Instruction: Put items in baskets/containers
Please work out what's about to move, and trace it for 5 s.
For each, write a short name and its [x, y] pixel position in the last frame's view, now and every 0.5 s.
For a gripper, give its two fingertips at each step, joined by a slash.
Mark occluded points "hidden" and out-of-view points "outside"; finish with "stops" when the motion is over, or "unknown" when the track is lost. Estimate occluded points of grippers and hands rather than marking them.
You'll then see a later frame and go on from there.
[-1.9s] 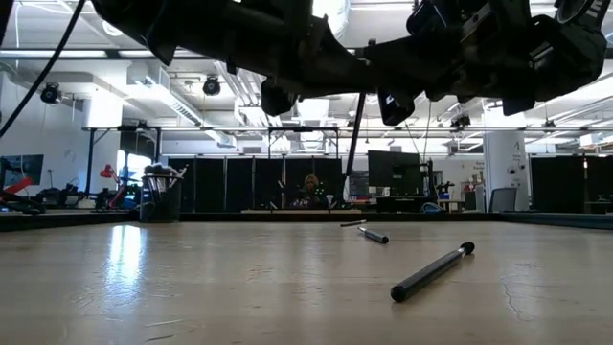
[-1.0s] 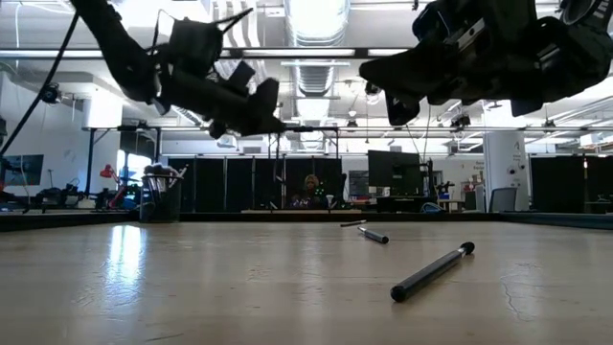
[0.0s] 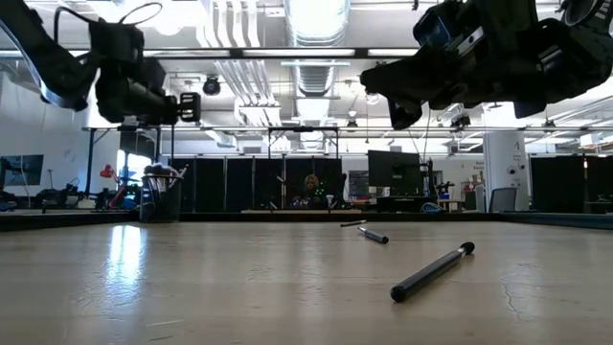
black makeup brush: [172, 149] [167, 166] [161, 182] [160, 193] stops
black makeup brush with silver band: [432, 272] [432, 272] [432, 272] [432, 272] [432, 272] [432, 272] [432, 272] [432, 272] [432, 272] [408, 264] [398, 258]
robot's left gripper: [175, 117]/[176, 117] [169, 135]/[170, 135] [166, 151]/[167, 151] [163, 154]/[172, 155] [177, 138]/[183, 138] [226, 119]/[226, 118] [248, 108]/[248, 108] [252, 123]/[252, 123] [258, 115]/[258, 115] [261, 122]/[261, 122] [265, 119]/[265, 119]
robot's right gripper: [362, 79]/[362, 79] [361, 82]/[361, 82] [361, 82]/[361, 82] [362, 84]/[362, 84] [362, 85]/[362, 85] [360, 84]/[360, 84] [386, 122]/[386, 122] [446, 165]/[446, 167] [476, 218]/[454, 217] [487, 251]/[474, 249] [488, 259]/[486, 258]

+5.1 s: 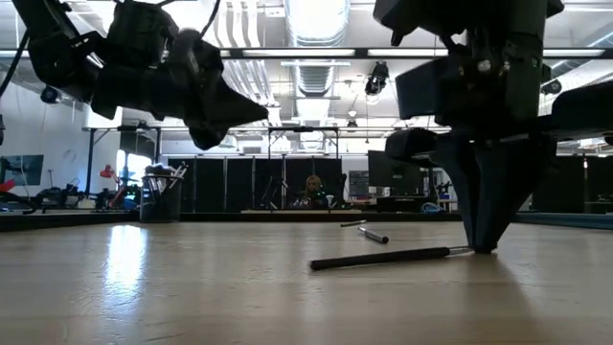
black makeup brush with silver band: [397, 257] [330, 189] [283, 140] [276, 137] [265, 143] [272, 151] [282, 161] [221, 148] [180, 149] [168, 160] [161, 174]
robot's left gripper: [265, 113]/[265, 113] [268, 110]/[268, 110] [307, 123]/[309, 101] [312, 138]/[316, 118] [313, 127]/[314, 121] [308, 132]/[309, 131] [298, 135]/[299, 135] [233, 108]/[233, 108] [180, 113]/[181, 113] [173, 128]/[174, 128] [170, 143]/[171, 143]
robot's right gripper: [482, 251]/[481, 251] [383, 169]/[383, 169] [342, 131]/[342, 131] [333, 127]/[333, 127] [322, 121]/[322, 121] [340, 55]/[334, 50] [365, 75]/[364, 75] [377, 94]/[377, 94] stops

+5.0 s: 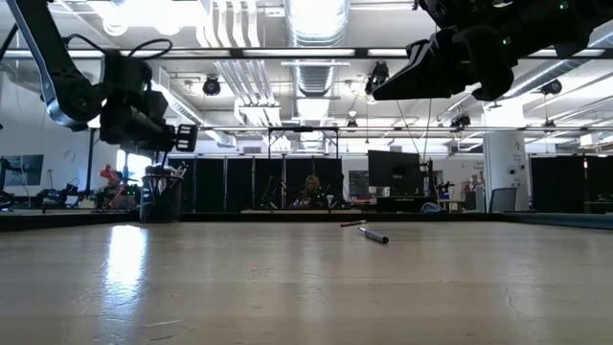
black makeup brush with silver band: [161, 174] [158, 193] stops
black makeup brush with silver band: [374, 235] [374, 235] [374, 235] [374, 235] [374, 235] [380, 234] [410, 233] [412, 212] [371, 144] [344, 77] [331, 71]
robot's left gripper: [170, 143]/[171, 143] [165, 152]/[171, 153] [193, 129]/[195, 129] [228, 114]/[228, 114] [232, 127]/[232, 127] [232, 129]/[232, 129] [232, 130]/[232, 130] [220, 140]/[220, 140] [250, 120]/[253, 115] [316, 72]/[316, 57] [340, 51]/[340, 36]
robot's right gripper: [374, 97]/[374, 97] [374, 97]/[374, 97] [381, 111]/[381, 111] [387, 141]/[389, 143] [373, 183]/[387, 191] [353, 213]/[369, 215] [353, 240]/[360, 239] [365, 212]/[365, 212] [343, 109]/[343, 109] [331, 24]/[331, 24] [330, 11]/[330, 11]

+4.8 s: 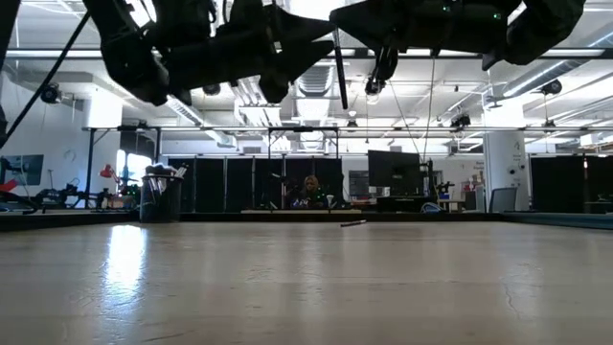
black makeup brush with silver band: [340, 63] [317, 82] [293, 100] [254, 121] [210, 143] [167, 165] [163, 192] stops
robot's left gripper: [331, 46]/[330, 30] [344, 34]/[344, 29] [310, 56]/[310, 54] [236, 120]/[237, 120] [189, 120]/[190, 120] [172, 137]/[174, 137] [167, 154]/[172, 154] [187, 144]/[192, 143] [208, 135]/[208, 135] [216, 120]/[216, 120] [216, 120]/[216, 120]
robot's right gripper: [330, 17]/[330, 17] [330, 12]/[330, 12] [337, 2]/[337, 12] [345, 12]/[345, 14] [344, 20]/[344, 20] [344, 20]/[344, 20] [343, 26]/[343, 26] [351, 103]/[351, 103] [375, 185]/[376, 185] [355, 206]/[366, 209] [359, 222]/[369, 222]

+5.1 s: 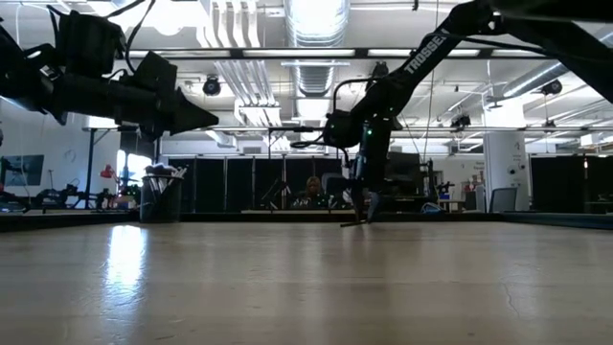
slim black makeup brush: [353, 223] [348, 180] [343, 136] [337, 95] [335, 72] [323, 74] [264, 110] [205, 141] [178, 153] [173, 165] [167, 195]
robot's left gripper: [216, 120]/[216, 120] [216, 125]/[216, 125] [220, 117]/[220, 116] [282, 74]/[283, 60] [325, 54]/[327, 38] [331, 38]/[331, 37] [270, 73]/[270, 72] [209, 117]/[209, 117] [182, 128]/[183, 128] [172, 145]/[177, 145] [170, 134]/[178, 132]
robot's right gripper: [360, 223]/[368, 223] [364, 220]/[364, 220] [337, 153]/[337, 153] [323, 55]/[323, 55] [325, 22]/[325, 22] [325, 18]/[325, 19] [329, 27]/[328, 35] [331, 41]/[331, 41] [333, 48]/[333, 48] [333, 51]/[333, 51] [342, 97]/[342, 97]

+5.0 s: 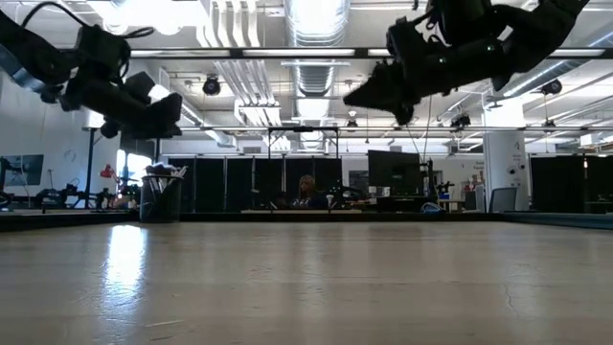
long black makeup brush: hidden hidden hidden hidden hidden hidden [451, 152] [378, 112] [336, 73] [322, 76] [254, 107]
robot's left gripper: [170, 134]/[178, 132] [204, 104]/[204, 104] [215, 93]/[215, 93] [229, 100]/[229, 100] [257, 106]/[257, 106] [280, 131]/[280, 131] [285, 115]/[285, 113] [297, 63]/[293, 49] [319, 56]/[316, 42] [320, 45]/[320, 44] [253, 99]/[253, 99]
robot's right gripper: [342, 97]/[342, 97] [399, 158]/[399, 158] [515, 184]/[515, 184] outside outside outside [487, 144]/[487, 144] [338, 52]/[338, 52] [317, 24]/[317, 24] [316, 15]/[317, 16] [342, 54]/[343, 57]

